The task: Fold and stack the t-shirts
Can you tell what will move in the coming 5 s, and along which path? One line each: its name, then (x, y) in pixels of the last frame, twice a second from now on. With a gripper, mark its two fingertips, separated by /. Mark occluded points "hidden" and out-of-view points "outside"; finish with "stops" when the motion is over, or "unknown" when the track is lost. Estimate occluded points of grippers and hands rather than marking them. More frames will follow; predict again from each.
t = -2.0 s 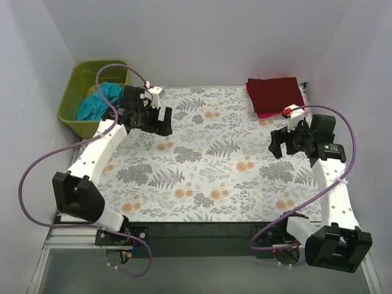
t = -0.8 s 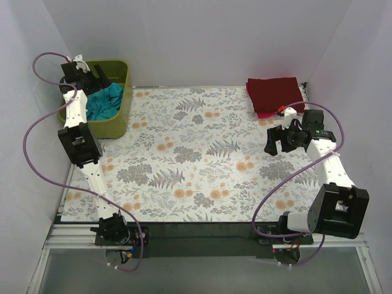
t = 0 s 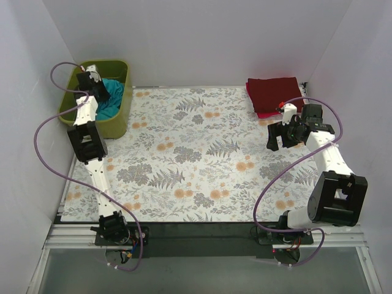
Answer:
teal t-shirt: (102, 100) (92, 46) (107, 48) (181, 146) (196, 167) (196, 166) (197, 165) (192, 157) (190, 154) (189, 154) (185, 151)
robot's left gripper: (109, 95)/(110, 95) (79, 32)/(81, 32) (92, 12)/(93, 12) (168, 71)/(170, 72) (168, 140)/(182, 142) (158, 169)/(171, 172) (154, 177)/(161, 179) (159, 156)/(160, 156) (159, 131)/(160, 131) (161, 137)/(162, 137) (156, 139)/(157, 139)
robot's right gripper: (268, 146)/(284, 141) (267, 146)/(283, 141) (267, 145)/(283, 139) (267, 136)/(284, 131) (264, 133)/(279, 126) (225, 169)/(233, 156) (225, 179)/(229, 170) (251, 141)/(251, 141) (216, 169)/(219, 157) (178, 181)/(181, 166) (179, 176)/(179, 175)

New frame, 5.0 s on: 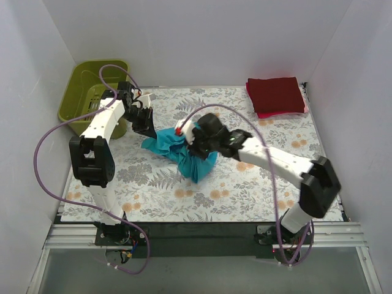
teal t-shirt: (185, 151) (195, 149) (194, 128) (199, 140) (200, 149) (200, 155) (200, 155) (200, 155) stops
robot's left gripper: (156, 137)/(157, 137) (143, 131)/(143, 131) (138, 96)/(139, 96) (142, 118)/(143, 118) (148, 143)/(149, 143) (143, 141)/(150, 139) (142, 134)/(151, 133) (137, 134)/(145, 135) (139, 159)/(147, 162) (143, 170)/(151, 173) (146, 180)/(152, 182)
robot's right gripper: (191, 153)/(191, 153) (253, 144)/(253, 144) (273, 111)/(273, 111) (268, 134)/(268, 134) (264, 159)/(271, 153) (245, 177)/(248, 167) (237, 184)/(240, 174) (241, 183)/(241, 183) (258, 176)/(258, 176) (262, 177)/(262, 177) (263, 178)/(263, 178)

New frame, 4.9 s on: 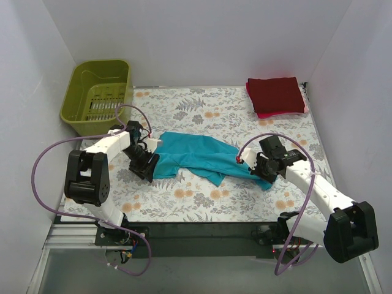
teal t-shirt: (203, 157) (205, 149) (208, 141) (207, 130) (205, 119) (201, 111) (207, 108) (209, 91) (204, 69) (196, 91) (189, 112)
robot's left gripper: (144, 179)/(152, 182) (151, 173)/(152, 174) (138, 107)/(139, 107) (130, 98)/(132, 99) (131, 66)/(132, 66) (129, 48)/(131, 49) (119, 58)/(120, 58) (141, 34)/(143, 34) outside (141, 79)/(142, 79) (144, 128)/(145, 128)
robot's right gripper: (263, 178)/(263, 178) (264, 177)/(264, 177) (281, 124)/(281, 124) (303, 92)/(303, 92) (303, 57)/(303, 57) (304, 57)/(304, 57) (327, 52)/(327, 52) (288, 32)/(288, 32) outside (253, 66)/(253, 66) (257, 102)/(257, 102)

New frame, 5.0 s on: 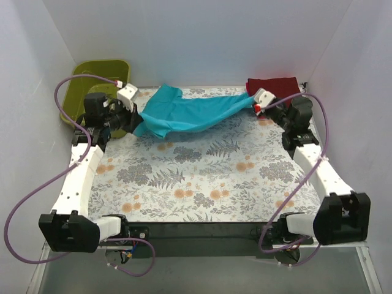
teal t-shirt: (189, 111) (196, 142) (197, 153) (197, 153) (197, 157) (197, 157) (198, 160) (200, 163) stops
robot's left gripper: (143, 118)/(144, 119) (142, 177)/(143, 180) (137, 178)/(143, 188) (143, 166)/(148, 170) (141, 182)/(143, 184) (138, 182)/(141, 186) (143, 178)/(147, 181) (130, 193)/(139, 202) (137, 166)/(145, 175) (149, 153)/(157, 158) (145, 161)/(153, 167)
robot's right gripper: (257, 95)/(257, 95) (261, 152)/(261, 152) (266, 179)/(268, 162) (260, 174)/(262, 168) (267, 189)/(268, 185) (266, 184)/(267, 181) (262, 184)/(262, 183) (267, 192)/(268, 190) (262, 173)/(263, 171) (254, 148)/(255, 147) (257, 161)/(258, 161)

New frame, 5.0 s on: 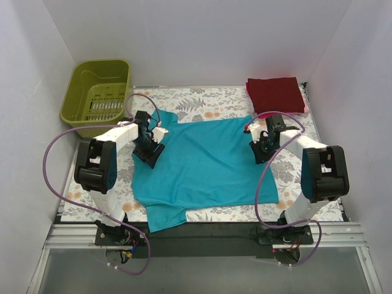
robot's left gripper: (145, 161)/(153, 167) (156, 115)/(166, 120) (156, 118)/(167, 122) (154, 117)/(166, 121) (154, 113)/(166, 117) (155, 111)/(166, 115) (160, 113)/(166, 115) (161, 113)/(169, 115) (157, 106)/(167, 106) (156, 107)/(166, 108) (162, 108)/(163, 108)
robot's right gripper: (257, 162)/(258, 161) (248, 110)/(251, 108) (242, 114)/(247, 110) (242, 122)/(248, 117) (245, 119)/(245, 119) stops

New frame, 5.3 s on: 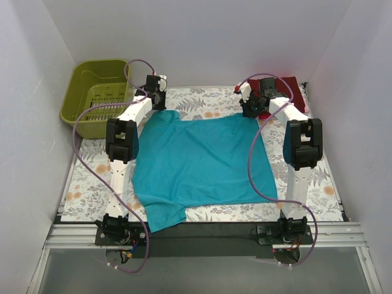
teal t-shirt: (198, 164) (198, 163) (198, 166) (199, 171) (200, 175) stops
robot's left gripper: (162, 108)/(163, 108) (161, 103)/(162, 103) (155, 120)/(156, 120) (153, 139)/(154, 140) (153, 154)/(156, 155) (157, 147)/(165, 151) (167, 153)/(176, 155) (176, 163)/(178, 164) (171, 163)/(175, 167) (168, 156)/(174, 159) (152, 153)/(160, 155)
robot's right gripper: (243, 115)/(243, 115) (244, 117)/(244, 117) (249, 122)/(249, 122) (250, 128)/(250, 128) (251, 140)/(252, 138) (251, 131)/(253, 125) (249, 143)/(250, 138) (256, 150)/(256, 149) (259, 147)/(259, 147) (261, 157)/(261, 154) (255, 146)/(255, 143)

